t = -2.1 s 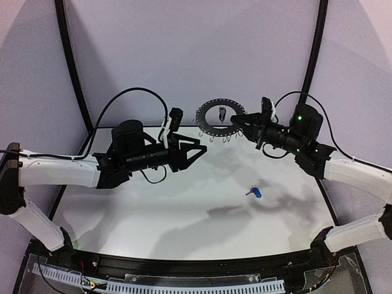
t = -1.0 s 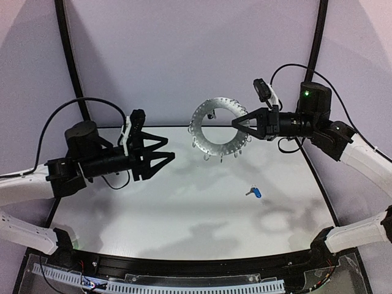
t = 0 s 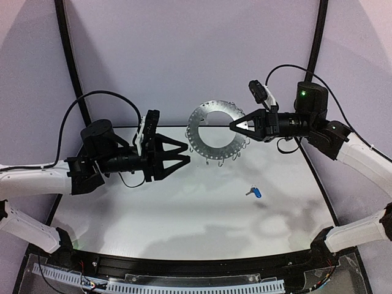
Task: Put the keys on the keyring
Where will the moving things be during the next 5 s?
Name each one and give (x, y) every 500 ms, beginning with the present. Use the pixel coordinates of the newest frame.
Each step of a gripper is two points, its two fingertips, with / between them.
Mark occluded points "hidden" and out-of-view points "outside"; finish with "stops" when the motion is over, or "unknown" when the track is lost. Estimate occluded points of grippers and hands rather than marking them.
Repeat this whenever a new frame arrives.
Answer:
metal disc with keyrings: (217, 130) (216, 131) (216, 131) (217, 137) (217, 150) (211, 176) (213, 166) stops
key with black tag: (204, 118) (203, 122) (202, 123) (214, 128) (230, 144) (189, 205) (203, 195) (203, 193) (205, 188) (203, 185) (209, 187)
left gripper: (188, 146)/(190, 159) (190, 146)/(192, 155) (191, 147)/(192, 152) (197, 155)/(198, 158) (207, 166)/(208, 168) (208, 161)/(208, 164) (209, 149)/(209, 152) (212, 146)/(212, 148) (214, 142)/(214, 145) (215, 140)/(215, 143) (216, 137)/(216, 147)
right gripper: (229, 124)/(230, 127) (228, 125)/(228, 128) (228, 125)/(228, 128) (223, 127)/(224, 131) (215, 130)/(219, 137) (219, 139)/(233, 149) (234, 135)/(230, 153) (223, 134)/(224, 156) (218, 137)/(219, 152) (215, 141)/(215, 148) (215, 146)/(217, 149)

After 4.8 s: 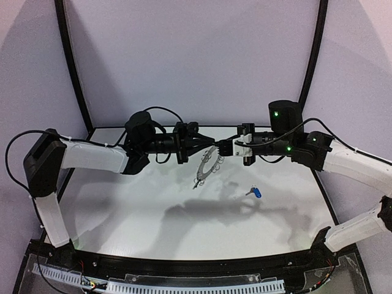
metal disc with keyrings: (210, 163) (215, 166) (217, 167) (210, 173) (204, 178) (195, 186) (207, 186) (205, 184) (195, 184) (187, 188) (185, 190)
key with black tag: (197, 184) (233, 193) (222, 197) (214, 202) (224, 198) (204, 210) (232, 200) (225, 187) (219, 192) (209, 195) (209, 200)
left gripper: (215, 140)/(215, 143) (219, 131)/(218, 156) (198, 136)/(190, 149) (193, 152)/(197, 168) (198, 155)/(200, 165) (202, 160)/(202, 164) (205, 164)/(204, 168) (203, 165)/(203, 168) (189, 170)/(188, 173) (181, 176)/(180, 179) (179, 179)/(178, 182)
right gripper: (214, 143)/(216, 148) (217, 150)/(218, 152) (214, 153)/(215, 155) (207, 155)/(208, 158) (205, 157)/(205, 160) (203, 160)/(203, 163) (204, 159)/(205, 162) (209, 147)/(209, 158) (234, 147)/(244, 160) (249, 165)/(258, 171) (246, 170)/(252, 170)

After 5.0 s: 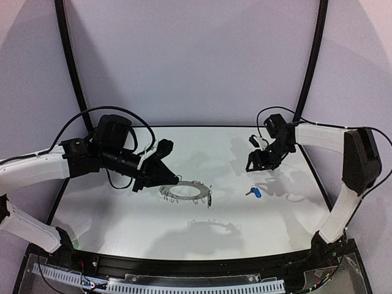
metal disc with keyrings: (185, 190) (183, 191) (182, 193) (183, 194) (183, 194) (186, 188) (189, 185) (193, 184) (190, 183) (193, 187) (189, 194)
key with black tag: (209, 200) (208, 200) (206, 201) (205, 203) (205, 202) (209, 195) (214, 192) (219, 192) (215, 192) (220, 203) (211, 210)
key with blue tag: (255, 192) (255, 192) (255, 192) (255, 192) (255, 192) (247, 173) (234, 161) (221, 156) (228, 173) (210, 172) (195, 178)
left gripper: (179, 179)/(178, 182) (177, 180)/(176, 183) (177, 182)/(176, 185) (178, 182)/(178, 186) (178, 182)/(178, 185) (180, 177)/(180, 179) (183, 173)/(182, 176) (185, 171)/(184, 174) (183, 172)/(182, 174) (182, 174)/(181, 177) (179, 183)/(178, 186)
right gripper: (246, 170)/(252, 170) (247, 178)/(250, 178) (250, 184)/(252, 184) (251, 187)/(252, 187) (251, 187)/(252, 187) (245, 166)/(247, 168) (233, 153)/(234, 155) (219, 147)/(219, 150) (225, 158)/(226, 161) (207, 158)/(207, 161) (195, 167)/(196, 170)

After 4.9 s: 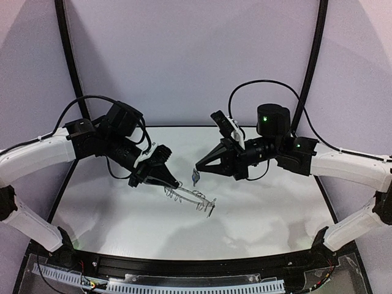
metal disc with keyrings: (189, 195) (189, 190) (189, 186) (192, 191) (196, 194) stops
key with black tag: (211, 211) (211, 206) (211, 202) (216, 207) (225, 209) (224, 210) (224, 209) (226, 208) (226, 208) (224, 209) (223, 205)
key with blue tag: (195, 176) (192, 183) (189, 182) (192, 185) (194, 190) (192, 191) (193, 183) (191, 182) stops
right gripper: (195, 165)/(197, 168) (190, 173)/(190, 176) (185, 171)/(186, 174) (190, 176)/(190, 179) (190, 177)/(190, 180) (189, 178)/(189, 181) (191, 171)/(191, 175) (189, 171)/(189, 174) (188, 171)/(188, 174) (185, 171)/(185, 174) (184, 172)/(184, 175)

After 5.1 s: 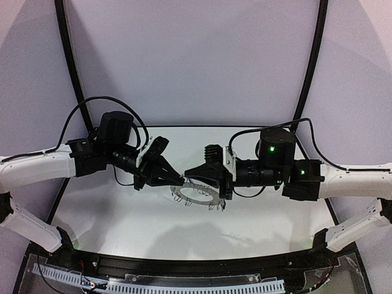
metal disc with keyrings: (196, 194) (197, 192) (196, 191) (195, 189) (195, 194) (195, 196) (195, 186) (193, 167) (197, 168) (202, 170) (201, 170)
key with black tag: (223, 205) (225, 205) (224, 204) (222, 203) (222, 211) (223, 215) (209, 204) (180, 185) (182, 179) (223, 179) (224, 183)
key with blue tag: (190, 181) (190, 180) (190, 181) (190, 182) (190, 179) (191, 175) (197, 167) (206, 157) (210, 156) (206, 155) (206, 156)
left gripper: (184, 180)/(183, 184) (185, 178)/(184, 181) (184, 176)/(183, 180) (182, 173)/(181, 178) (183, 176)/(182, 180) (185, 176)/(178, 190) (179, 158)/(172, 185) (170, 130)/(182, 150) (185, 140)/(194, 162) (189, 141)/(198, 162) (195, 142)/(201, 156)
right gripper: (184, 172)/(184, 175) (184, 172)/(185, 175) (186, 171)/(186, 175) (187, 171)/(187, 175) (187, 170)/(187, 173) (188, 166)/(188, 169) (193, 156)/(193, 159) (201, 144)/(201, 147) stops

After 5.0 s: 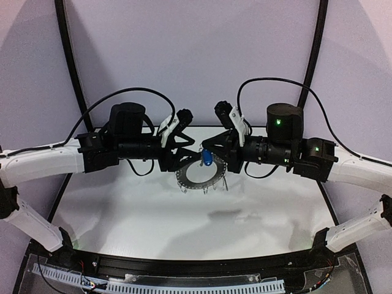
metal disc with keyrings: (202, 170) (196, 172) (194, 166) (190, 167) (181, 167) (190, 172) (201, 175) (208, 171) (202, 178) (206, 180) (200, 188)
key with black tag: (225, 183) (215, 186) (217, 175) (212, 174) (197, 172) (195, 188) (193, 196) (187, 186) (187, 200) (206, 209) (198, 219)
key with blue tag: (206, 156) (206, 157) (205, 156) (202, 163) (192, 162) (202, 158) (210, 154) (218, 154) (214, 157) (209, 162) (208, 165)
left gripper: (195, 142)/(202, 156) (200, 145)/(201, 152) (201, 147)/(201, 150) (197, 149)/(197, 153) (188, 149)/(188, 153) (189, 144)/(193, 156) (190, 140)/(197, 158) (191, 140)/(199, 157) (192, 144)/(199, 162) (197, 151)/(200, 165) (200, 157)/(202, 164)
right gripper: (202, 143)/(202, 145) (200, 143)/(201, 146) (204, 143)/(204, 146) (201, 151)/(201, 153) (192, 150)/(192, 153) (199, 147)/(200, 149) (206, 143)/(207, 146) (213, 140)/(214, 143) (209, 145)/(210, 147) (203, 152)/(204, 154) (201, 152)/(201, 155)

